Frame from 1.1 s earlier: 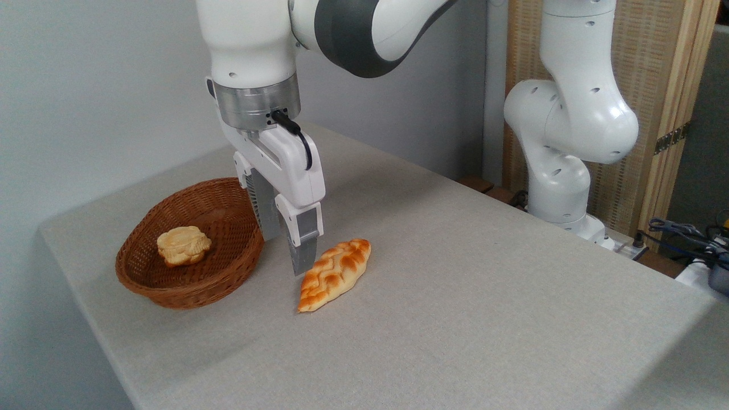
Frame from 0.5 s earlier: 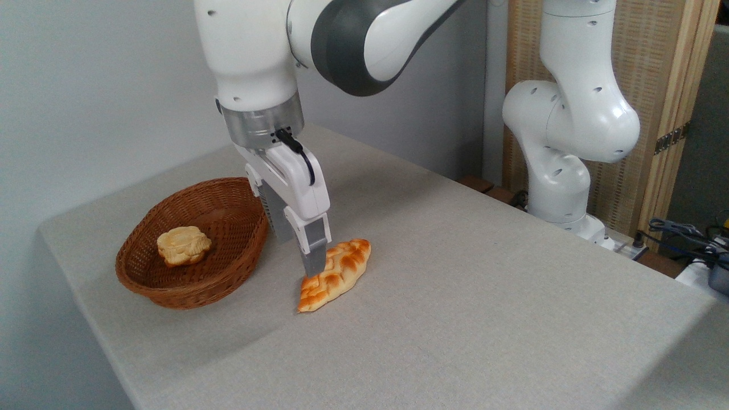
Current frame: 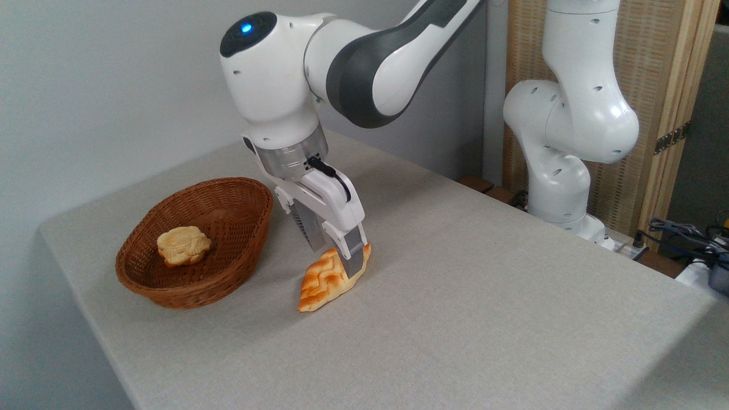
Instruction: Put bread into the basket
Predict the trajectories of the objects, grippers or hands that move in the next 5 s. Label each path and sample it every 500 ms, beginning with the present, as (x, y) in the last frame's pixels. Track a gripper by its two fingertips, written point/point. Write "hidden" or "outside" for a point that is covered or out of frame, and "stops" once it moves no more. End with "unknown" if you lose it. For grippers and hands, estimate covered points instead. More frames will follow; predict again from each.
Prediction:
braided oblong bread loaf: (335, 274) (335, 274) (336, 274) (328, 268) (290, 241) (248, 218) (203, 200) (205, 215) (206, 223) stops
robot gripper: (353, 277)/(318, 249) (354, 278)/(321, 252) (355, 278)/(324, 255) (347, 273)/(319, 252) (307, 243)/(283, 223) (264, 219)/(245, 201) (218, 206)/(204, 189) (218, 217)/(200, 195) (216, 220)/(192, 196) (236, 226)/(204, 201) (272, 243)/(236, 216)

